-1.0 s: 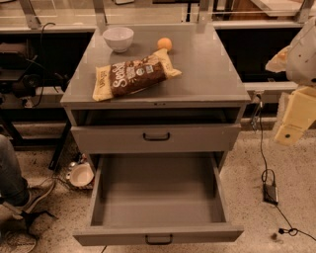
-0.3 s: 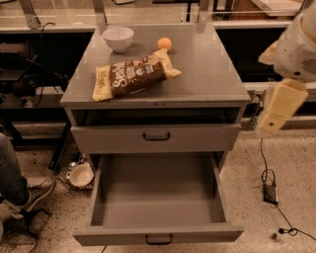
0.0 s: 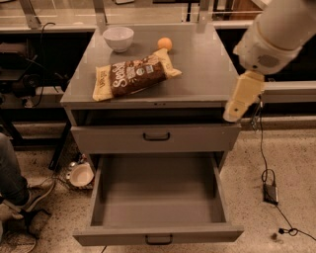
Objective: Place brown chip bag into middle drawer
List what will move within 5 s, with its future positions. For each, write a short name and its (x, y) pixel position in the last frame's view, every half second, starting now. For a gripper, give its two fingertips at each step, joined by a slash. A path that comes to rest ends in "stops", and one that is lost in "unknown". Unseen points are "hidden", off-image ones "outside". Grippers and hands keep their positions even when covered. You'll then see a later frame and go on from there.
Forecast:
brown chip bag: (134, 75) (134, 75) (134, 75) (134, 75) (134, 75) (134, 75) (137, 76) (142, 77) (176, 78) (198, 79) (199, 104)
robot gripper with yellow fingers: (230, 119)/(227, 109) (200, 110)/(199, 99) (184, 104)/(184, 92) (175, 99)/(175, 87) (163, 95)/(164, 82) (152, 91)/(153, 76) (151, 84)/(151, 72) (154, 75)/(154, 69) (186, 67)/(184, 63) (204, 68)/(202, 62) (205, 92)/(203, 86)

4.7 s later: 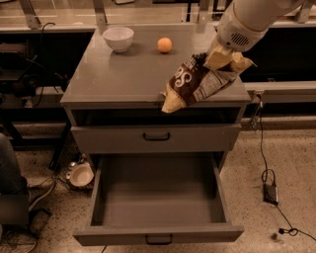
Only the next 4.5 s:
brown chip bag: (205, 80) (196, 116) (186, 153) (184, 159) (174, 176) (160, 186) (149, 188) (144, 189) (151, 197) (157, 203)
robot gripper with yellow fingers: (210, 68)/(208, 62) (202, 105)/(200, 99) (195, 142)/(193, 135) (192, 149)/(190, 143) (182, 170)/(180, 165) (167, 182)/(166, 177) (157, 186)/(156, 180) (149, 186)/(147, 180) (151, 191)/(149, 184) (154, 197)/(152, 188)

